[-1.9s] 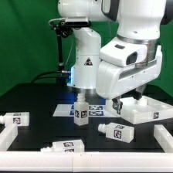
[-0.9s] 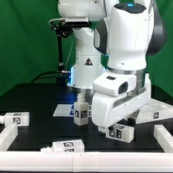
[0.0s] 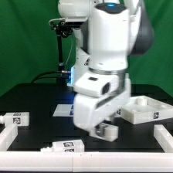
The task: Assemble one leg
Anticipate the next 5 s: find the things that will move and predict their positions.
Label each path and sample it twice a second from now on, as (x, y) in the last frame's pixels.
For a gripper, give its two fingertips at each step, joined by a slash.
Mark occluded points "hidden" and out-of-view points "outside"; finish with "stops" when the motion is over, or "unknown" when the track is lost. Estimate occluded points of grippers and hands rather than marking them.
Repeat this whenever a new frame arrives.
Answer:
white tagged table leg: (102, 131) (69, 129) (54, 129) stops
white tagged table leg: hidden hidden (76, 109) (75, 110) (72, 111) stops
white square tabletop: (141, 109) (141, 109) (141, 109) (141, 109) (141, 109) (141, 109) (141, 109) (141, 109) (141, 109) (138, 107) (132, 98)
gripper: (101, 133)/(107, 129) (65, 131)/(71, 127) (50, 131)/(58, 126) (53, 130)/(69, 122) (78, 118)/(96, 111) (93, 115)/(110, 108) (108, 105)/(123, 100) (111, 108)/(126, 103) (117, 114)/(132, 110) (122, 113)/(128, 111) (113, 98)/(114, 97)

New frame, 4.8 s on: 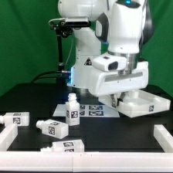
white square tabletop: (134, 103) (128, 92) (127, 96) (126, 99) (122, 105) (121, 108) (124, 123) (129, 134) (131, 138) (132, 141) (132, 141)
gripper: (118, 106)/(119, 106) (107, 93)/(109, 93) (104, 96)/(106, 96) (95, 100)/(97, 100) (89, 104)/(91, 103) (87, 109)/(89, 109) (87, 123)/(89, 123) (89, 130)/(91, 130) (88, 138)/(91, 138) (91, 143)/(93, 143) (85, 142)/(100, 142)

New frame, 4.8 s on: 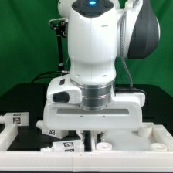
white tagged table leg: (53, 129) (53, 129) (53, 129) (53, 129) (53, 129) (53, 129) (56, 127) (77, 116) (100, 106) (105, 106) (111, 106)
gripper: (91, 143)/(93, 143) (79, 132)/(106, 131) (67, 124)/(95, 122) (61, 125)/(88, 119) (56, 127)/(80, 119) (46, 132)/(69, 123) (48, 131)/(59, 127) (67, 117)/(77, 114) (96, 109)/(107, 107) (100, 101)/(111, 100) (103, 102)/(113, 101)

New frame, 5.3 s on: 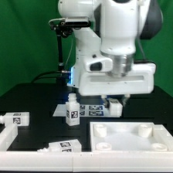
white tagged table leg: (114, 106) (116, 112) (117, 115) (118, 115) (118, 115) (118, 114) (122, 110) (129, 98) (135, 101) (142, 105) (147, 112)
gripper: (106, 105)/(116, 105) (113, 115)/(122, 115) (107, 115)/(128, 115) (109, 115)/(132, 115) (108, 115)/(131, 115) (112, 116)/(127, 117) (118, 109)/(128, 110) (123, 100)/(134, 100) (130, 96)/(143, 96) (135, 98)/(148, 98) (143, 103)/(157, 103)

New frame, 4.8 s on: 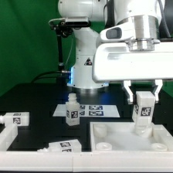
white tagged table leg: (144, 111) (152, 112) (159, 123) (160, 126) (160, 128) (159, 130) stops
gripper: (137, 102)/(150, 102) (144, 104)/(158, 103) (151, 114)/(165, 114) (154, 119)/(168, 119) (154, 121)/(168, 121) (149, 122)/(171, 121) (148, 123)/outside (148, 124)/outside (155, 123)/(170, 123) (155, 121)/(168, 124) (150, 120)/outside

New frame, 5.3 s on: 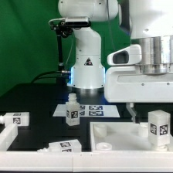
gripper: (141, 123)/outside (137, 125)/(169, 122) (145, 124)/outside (152, 123)/(167, 123) (153, 122)/(164, 126) (152, 122)/(163, 128) (147, 122)/outside (146, 124)/outside (154, 125)/(170, 126) (153, 123)/(164, 127) (153, 123)/(164, 129)

